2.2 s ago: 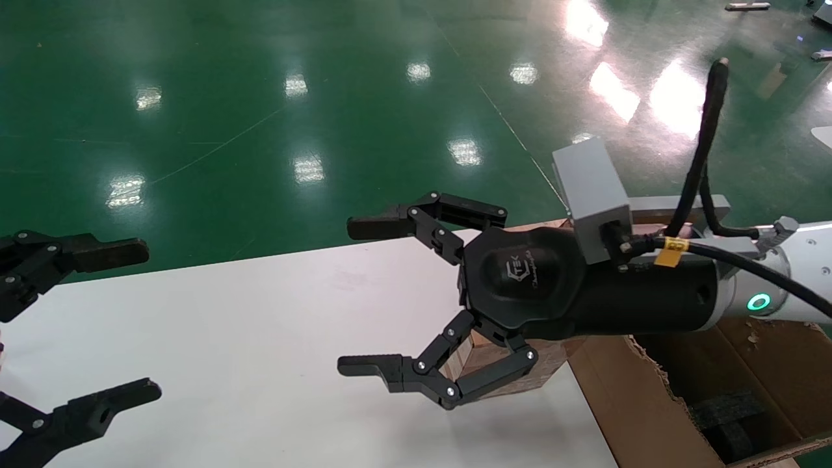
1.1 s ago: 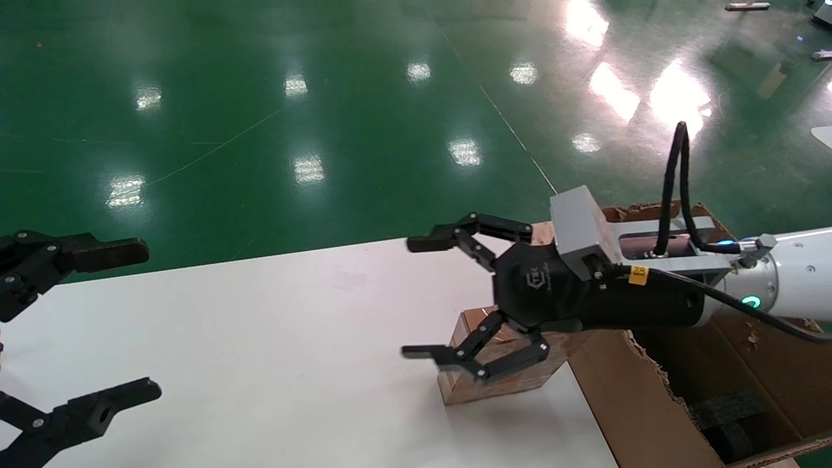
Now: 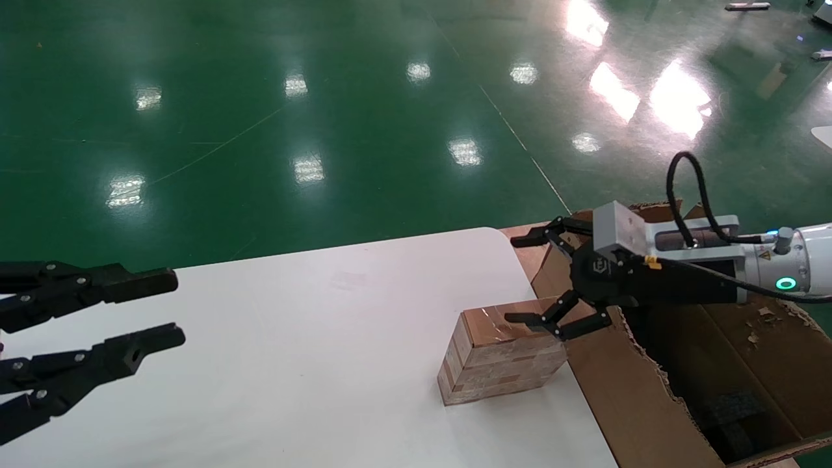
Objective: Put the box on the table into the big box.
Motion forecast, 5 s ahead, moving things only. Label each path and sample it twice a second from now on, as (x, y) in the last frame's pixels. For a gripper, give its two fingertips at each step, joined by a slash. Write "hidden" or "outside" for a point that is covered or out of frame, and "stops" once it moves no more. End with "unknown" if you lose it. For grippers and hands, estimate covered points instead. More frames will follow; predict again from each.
robot's left gripper: (91, 342)/(87, 284) (97, 319)/(95, 302) (97, 313)/(96, 307) (97, 313)/(96, 307) (97, 313)/(96, 307) (97, 313)/(96, 307) (97, 313)/(96, 307) (97, 313)/(96, 307) (97, 313)/(96, 307) (96, 319)/(95, 302) (91, 343)/(87, 283)
robot's right gripper: (504, 316)/(507, 256) (514, 335)/(515, 276) (518, 338)/(519, 279) (503, 330)/(504, 270) (519, 344)/(519, 284) (523, 358)/(522, 298) (534, 367)/(531, 306) (535, 365)/(533, 306) (535, 359)/(533, 300) (534, 358)/(532, 301) (530, 352)/(529, 308)

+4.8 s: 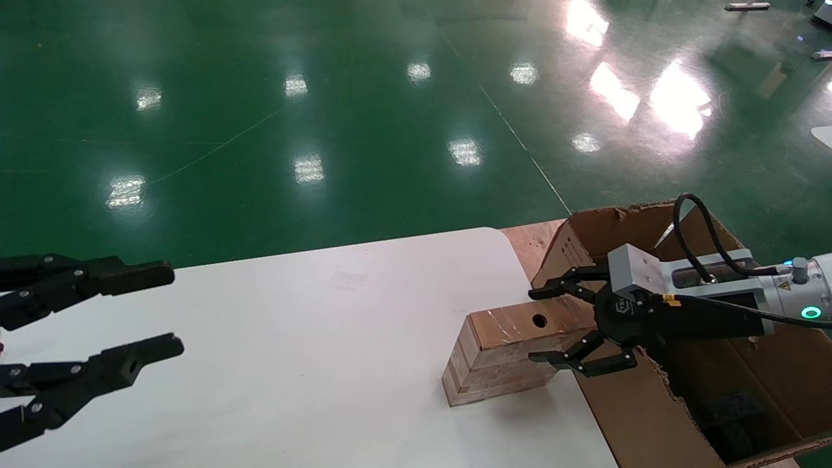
small brown cardboard box with a round hole: (515, 348) (520, 351) (542, 258) (657, 158) (746, 235) (745, 270) (745, 295) (745, 311) (746, 321) (744, 327) (739, 332)
robot's left gripper: (95, 331)/(92, 292) (81, 363)/(76, 270) (68, 381)/(62, 261) stops
robot's right gripper: (532, 355)/(530, 304) (522, 348)/(521, 315) (520, 243)/(523, 217) (710, 118)/(726, 99) (761, 188)/(780, 177) (755, 222)/(776, 215) (764, 250)/(785, 246) (769, 269)/(791, 265) (762, 286)/(783, 283) (759, 303)/(779, 300) (752, 315)/(772, 311)

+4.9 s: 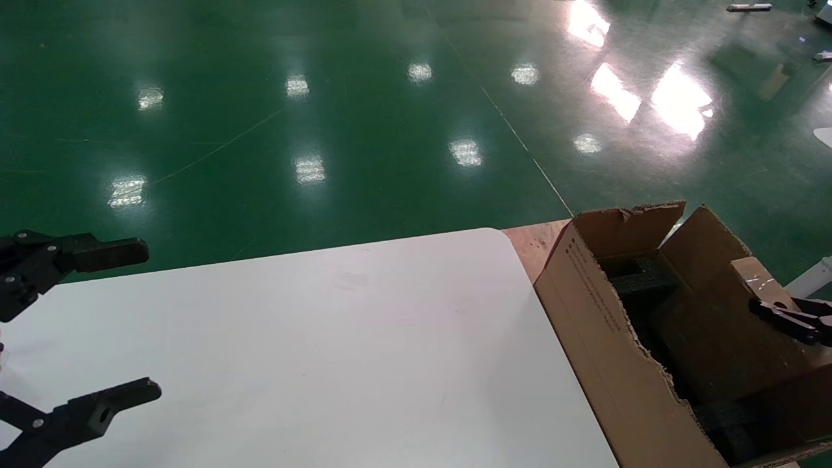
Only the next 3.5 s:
small brown cardboard box with a round hole: (740, 331) (735, 336) (722, 338) (698, 353) (688, 363) stops
robot's right gripper: (753, 312)/(773, 309) (745, 323)/(765, 319) (735, 322)/(754, 318) (731, 322)/(760, 316) (687, 265)/(725, 251) (613, 188)/(650, 156) (551, 149)/(587, 99) (471, 164)/(498, 104)

